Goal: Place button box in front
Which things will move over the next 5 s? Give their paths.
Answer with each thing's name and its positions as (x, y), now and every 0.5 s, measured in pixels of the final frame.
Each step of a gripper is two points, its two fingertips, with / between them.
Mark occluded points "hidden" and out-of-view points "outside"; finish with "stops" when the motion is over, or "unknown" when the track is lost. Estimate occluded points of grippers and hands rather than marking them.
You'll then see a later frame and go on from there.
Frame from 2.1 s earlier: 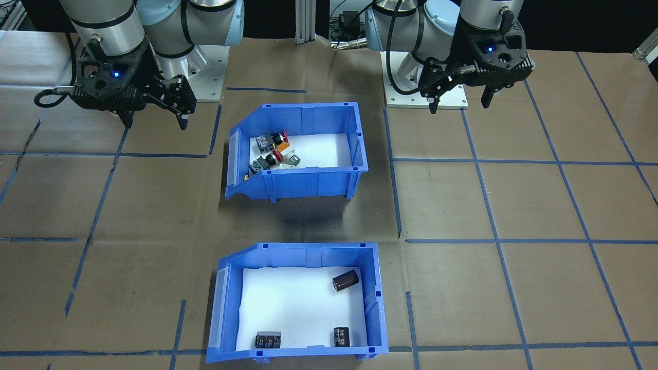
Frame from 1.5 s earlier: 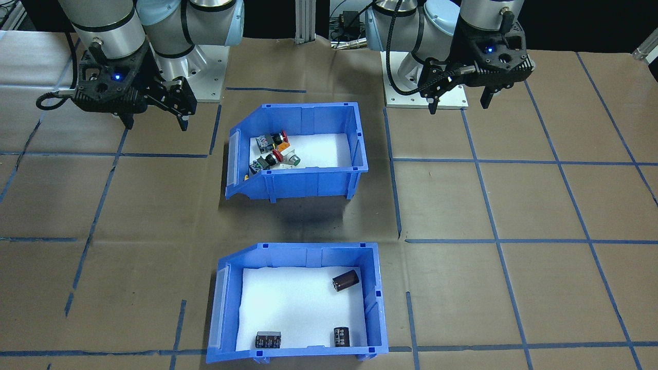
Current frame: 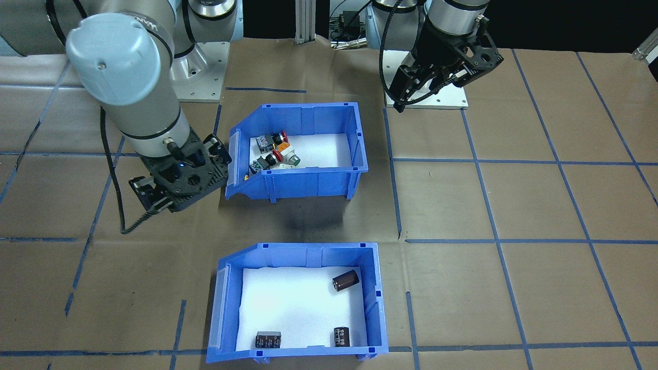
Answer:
blue bin of push buttons: (298, 151) (298, 151) (298, 151) (298, 151) (298, 151) (309, 157) (322, 165) (324, 196) (316, 244) (308, 290) (298, 290)
blue bin of black capacitors: (298, 302) (298, 302) (298, 302) (298, 302) (298, 302) (260, 309) (212, 317) (166, 303) (120, 270) (77, 238) (95, 212)
left gripper: (170, 212)/(218, 192) (232, 247)/(260, 216) (292, 281)/(302, 240) (305, 279)/(310, 252) (317, 278)/(318, 265) (283, 284)/(284, 273) (238, 292)/(240, 281) (183, 275)/(187, 265) (122, 239)/(126, 230) (64, 202)/(69, 195) (89, 175)/(93, 168)
right gripper: (399, 112)/(449, 92) (361, 106)/(394, 83) (324, 101)/(340, 75) (321, 107)/(331, 88) (317, 114)/(322, 102) (323, 124)/(326, 114) (330, 134)/(333, 126) (333, 164)/(336, 156) (333, 209)/(336, 201) (333, 253)/(336, 243) (323, 256)/(328, 242)

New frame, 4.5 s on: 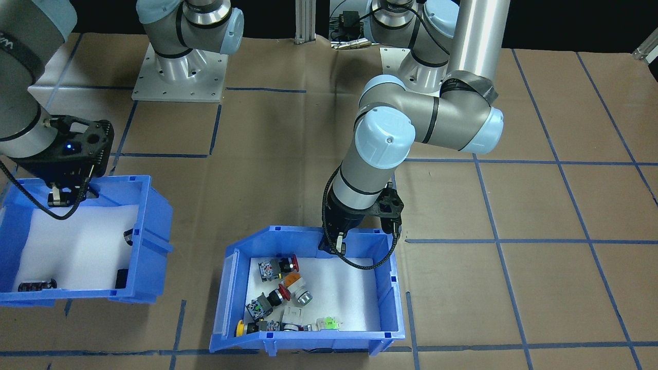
blue bin of push buttons: (308, 290) (299, 290) (292, 290) stops
blue bin of black capacitors: (76, 239) (94, 213) (109, 193) (114, 184) (127, 174) (144, 164) (182, 158) (220, 153) (243, 159) (265, 164) (265, 165)
left gripper: (63, 203)/(68, 196) (88, 176)/(92, 169) (108, 154)/(112, 148) (118, 145)/(121, 140) (133, 135)/(137, 130) (152, 125)/(156, 120) (195, 122)/(197, 116) (239, 119)/(240, 113) (262, 126)/(263, 119) (285, 132)/(286, 125) (286, 136)/(288, 118)
right gripper: (333, 253)/(336, 244) (323, 256)/(328, 242) (328, 252)/(338, 231) (362, 235)/(387, 203) (388, 189)/(428, 162) (409, 129)/(464, 115) (411, 117)/(466, 113) (412, 108)/(467, 113) (410, 116)/(465, 122) (408, 123)/(464, 131) (407, 126)/(462, 133)

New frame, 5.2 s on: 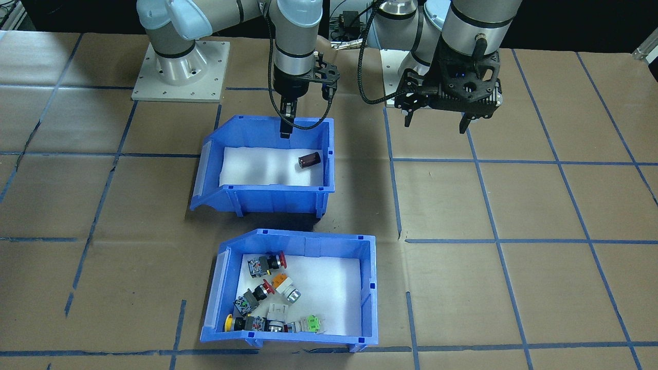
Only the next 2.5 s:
left gripper: (286, 138)/(289, 115) (231, 143)/(253, 123) (176, 148)/(217, 131) (130, 148)/(187, 137) (125, 131)/(183, 132) (125, 132)/(182, 135)

